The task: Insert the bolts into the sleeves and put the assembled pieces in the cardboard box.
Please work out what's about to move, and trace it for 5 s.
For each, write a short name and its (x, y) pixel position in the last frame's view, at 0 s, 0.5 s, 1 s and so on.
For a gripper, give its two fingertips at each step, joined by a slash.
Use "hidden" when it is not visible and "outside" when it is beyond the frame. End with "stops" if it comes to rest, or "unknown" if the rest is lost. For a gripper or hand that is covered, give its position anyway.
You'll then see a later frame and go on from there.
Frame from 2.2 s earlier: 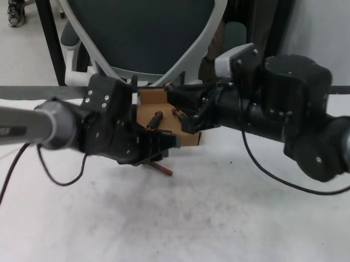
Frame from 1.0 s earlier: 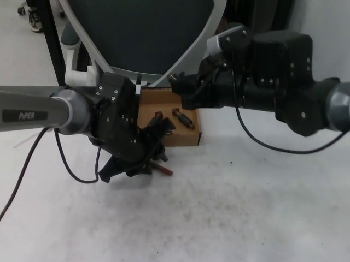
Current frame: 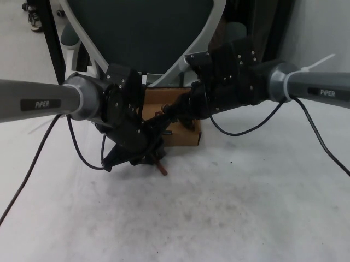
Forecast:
copper bolt: (156, 162) (154, 162) (152, 162) (152, 162) (152, 164) (148, 168) (147, 188) (156, 209) (166, 217) (172, 219) (173, 220)
black sleeve: (157, 153) (156, 152) (155, 152) hidden hidden (155, 154) (155, 171) (167, 191) (179, 213) (188, 237) (190, 242)
copper bolt with black sleeve: (176, 115) (175, 117) (175, 119) (177, 123) stops
left gripper: (163, 154)/(151, 163) (160, 154)/(150, 163) (159, 155)/(150, 162) (159, 156)/(151, 162) (160, 158)/(154, 163) (157, 160)/(151, 165) (158, 177)/(155, 185) (170, 198)/(168, 207) (173, 205)/(168, 217) (165, 207)/(157, 224) (164, 203)/(154, 220)
right gripper: (172, 110)/(168, 117) (170, 110)/(166, 118) (170, 112)/(166, 120) (173, 116)/(168, 125) (178, 114)/(173, 124) (191, 113)/(189, 121) (197, 154)/(197, 161) (189, 193)/(190, 202) (189, 211)/(191, 220) (199, 227)/(201, 236) (198, 234)/(200, 244)

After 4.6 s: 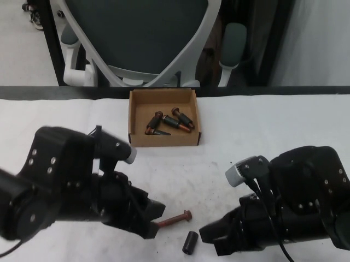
copper bolt: (173, 220) (173, 220) (173, 220) (173, 220) (173, 220) (173, 220) (174, 219) (175, 218) (171, 209) (159, 192) (125, 187)
left gripper: (164, 207)/(155, 225) (164, 202)/(154, 218) (164, 198)/(153, 211) (170, 203)/(165, 218) (176, 208)/(176, 225) (180, 211)/(184, 227) (183, 210)/(186, 222) (185, 209)/(188, 219) (182, 200)/(185, 209) (169, 181)/(173, 189) (133, 172)/(138, 180)
right gripper: (201, 230)/(203, 240) (197, 235)/(199, 245) (193, 240)/(195, 249) (206, 248)/(209, 254) (219, 256)/(222, 259) (246, 252)/(250, 257) (279, 238)/(282, 249) (277, 241)/(279, 253) (264, 247)/(266, 259) (245, 238)/(248, 249) (219, 216)/(225, 233)

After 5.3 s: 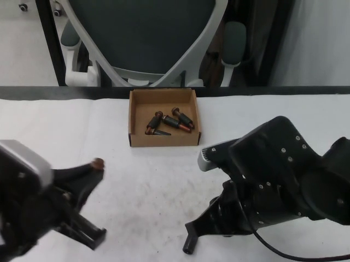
copper bolt: (90, 181) (88, 176) (88, 173) (92, 174) (92, 173) (92, 172) (95, 157) (113, 149) (128, 151) (140, 154) (158, 169)
black sleeve: (190, 242) (190, 242) (190, 242) (190, 242) (189, 234) (188, 226) (194, 221) (168, 224) (158, 217) (153, 206) (156, 198)
left gripper: (97, 165)/(102, 173) (93, 160)/(99, 169) (91, 156)/(98, 166) (95, 157)/(102, 166) (95, 156)/(102, 165) (95, 155)/(102, 164) (96, 140)/(105, 150) (112, 132)/(122, 143) (125, 132)/(136, 144) (136, 135)/(148, 147) (157, 150)/(167, 164)
right gripper: (212, 205)/(223, 232) (199, 218)/(220, 233) (187, 231)/(217, 235) (177, 239)/(206, 242) (182, 227)/(195, 234) (187, 216)/(184, 225) (196, 209)/(185, 222) (170, 211)/(159, 227) (159, 203)/(148, 220) (154, 192)/(143, 210) (161, 185)/(147, 200)

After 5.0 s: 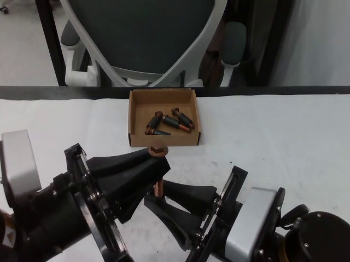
copper bolt: (158, 169) (158, 169) (158, 168) (159, 168) (159, 169) (160, 170) (158, 171) (155, 174) (157, 192) (166, 175) (148, 136)
black sleeve: (156, 198) (159, 196) (161, 195) (160, 194) (160, 194) (159, 193) (159, 193) (159, 193) (157, 192) (166, 175) (148, 136)
left gripper: (157, 150)/(167, 164) (157, 150)/(167, 164) (157, 149)/(168, 163) (158, 150)/(168, 164) (159, 150)/(169, 165) (159, 151)/(170, 166) (158, 151)/(170, 167) (151, 147)/(169, 168) (112, 128)/(137, 150) (114, 148)/(122, 157) (86, 144)/(94, 152)
right gripper: (161, 185)/(147, 200) (164, 182)/(150, 199) (165, 181)/(152, 198) (166, 181)/(151, 198) (166, 181)/(149, 197) (166, 181)/(148, 197) (166, 180)/(148, 197) (165, 180)/(149, 197) (162, 178)/(149, 195) (171, 163)/(158, 177) (149, 127)/(139, 135)

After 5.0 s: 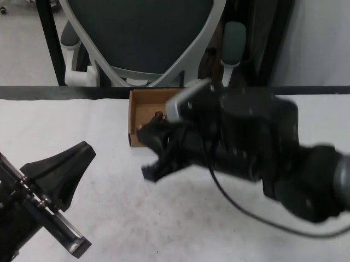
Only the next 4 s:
copper bolt: (148, 136) (155, 114) (144, 114) (151, 106) (146, 117) (143, 124) stops
black sleeve: (148, 136) (155, 113) (144, 114) (151, 106) (146, 117) (143, 124) (142, 126) (142, 128) (144, 130)
left gripper: (86, 144)/(94, 152) (86, 144)/(94, 152) (79, 138)/(87, 146) (37, 134)/(46, 142) (27, 164)/(35, 171) (20, 182)/(28, 189) (21, 183)/(30, 189) stops
right gripper: (149, 127)/(139, 135) (156, 108)/(150, 114) (147, 109)/(141, 116) (154, 103)/(147, 110) (149, 113)/(143, 118) (148, 119)/(140, 124) (152, 120)/(141, 126) (158, 104)/(149, 109) (174, 109)/(166, 114)

